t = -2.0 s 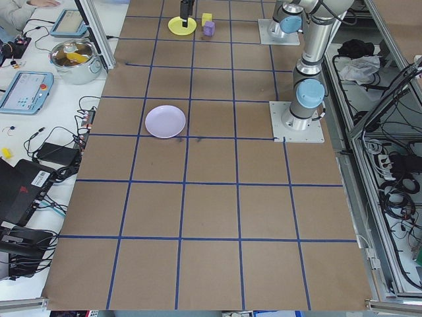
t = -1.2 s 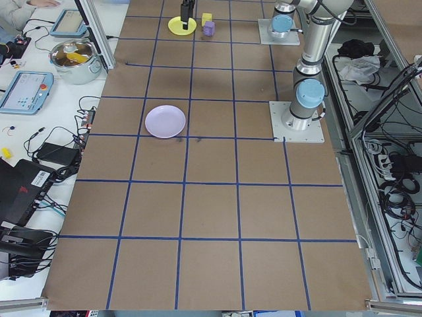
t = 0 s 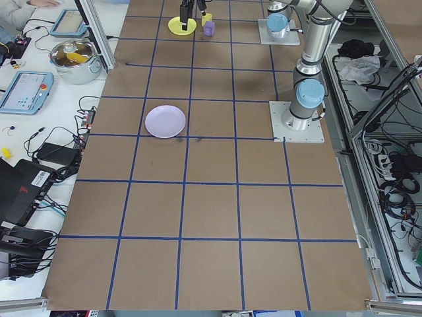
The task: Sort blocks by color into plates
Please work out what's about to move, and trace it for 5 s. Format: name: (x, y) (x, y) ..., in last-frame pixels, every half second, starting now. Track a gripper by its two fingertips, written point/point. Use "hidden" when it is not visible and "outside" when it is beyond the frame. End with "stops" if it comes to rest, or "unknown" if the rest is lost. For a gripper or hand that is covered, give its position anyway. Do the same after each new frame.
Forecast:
yellow block: (207, 20) (207, 20) (207, 20) (206, 18) (203, 12) (197, 12) (190, 17) (183, 22) (180, 24) stops
right gripper: (204, 16)/(204, 13) (204, 18)/(205, 14) (205, 20)/(205, 16) (204, 19)/(205, 16) (201, 13)/(201, 10) (197, 12)/(198, 9) (194, 15)/(195, 12) (191, 18)/(191, 15) (195, 21)/(196, 18) (206, 25)/(206, 21) (208, 28)/(209, 24)

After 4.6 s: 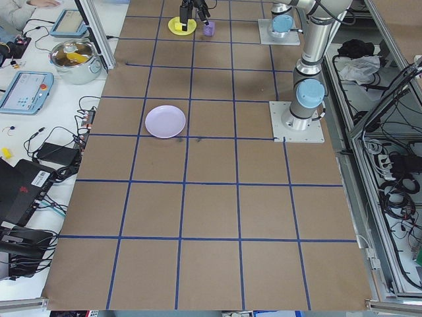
purple block: (209, 28) (209, 28) (208, 29) (205, 29) (202, 29) (200, 37) (202, 62) (202, 70) (201, 74) (201, 78) (201, 78)
left gripper: (185, 31)/(185, 27) (185, 31)/(185, 27) (185, 31)/(185, 27) (185, 32)/(186, 28) (185, 32)/(186, 28) (185, 33)/(186, 29) (185, 34)/(185, 30) (184, 34)/(185, 30) (184, 35)/(185, 31) (184, 36)/(185, 32) (185, 47)/(186, 42)
right gripper: (207, 25)/(208, 22) (208, 28)/(209, 24) (208, 31)/(209, 27) (204, 32)/(205, 27) (200, 32)/(202, 28) (198, 40)/(200, 36) (200, 64)/(201, 60) (198, 61)/(200, 56) (196, 51)/(197, 46) (194, 42)/(195, 38) (195, 41)/(196, 37)

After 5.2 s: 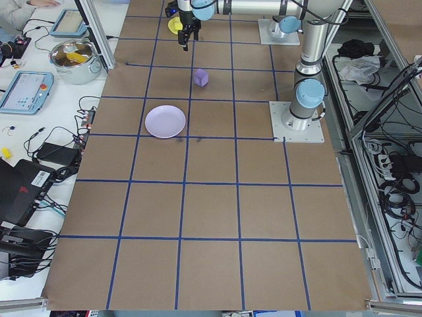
purple block: (201, 78) (201, 78) (201, 78) (201, 78) (201, 78) (201, 78) (201, 78) (201, 78) (200, 78) (199, 77) (191, 85)
left gripper: (185, 51)/(186, 46) (190, 60)/(190, 55) (194, 68)/(195, 63) (197, 72)/(198, 67) (197, 75)/(198, 70) (196, 77)/(199, 72) (196, 78)/(199, 73) (196, 79)/(199, 74) (196, 78)/(199, 74) (195, 77)/(198, 73) (188, 85)/(190, 80)
right gripper: (196, 40)/(196, 36) (200, 49)/(200, 45) (203, 57)/(204, 53) (206, 62)/(207, 58) (206, 64)/(207, 60) (206, 66)/(206, 62) (205, 68)/(206, 64) (205, 69)/(206, 65) (203, 70)/(204, 66) (201, 69)/(202, 65) outside

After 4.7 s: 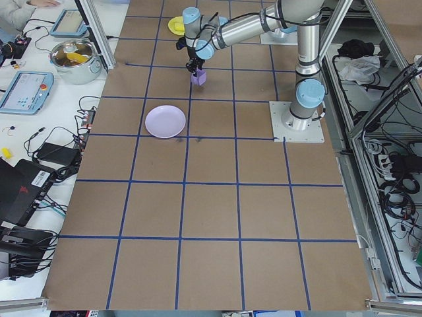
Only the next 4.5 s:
purple block: (198, 77) (186, 90) (174, 102) (166, 111) (162, 116) (164, 119) (165, 122) stops
left gripper: (195, 77)/(197, 73) (183, 90)/(185, 85) (170, 103)/(173, 98) (162, 112)/(165, 107) (159, 118)/(161, 113) (161, 121)/(163, 116) (161, 109)/(163, 104) (162, 84)/(162, 80) (178, 63)/(179, 59) (193, 44)/(193, 40)
right gripper: (200, 69)/(201, 65) outside outside outside outside outside outside (166, 71)/(166, 67) outside outside

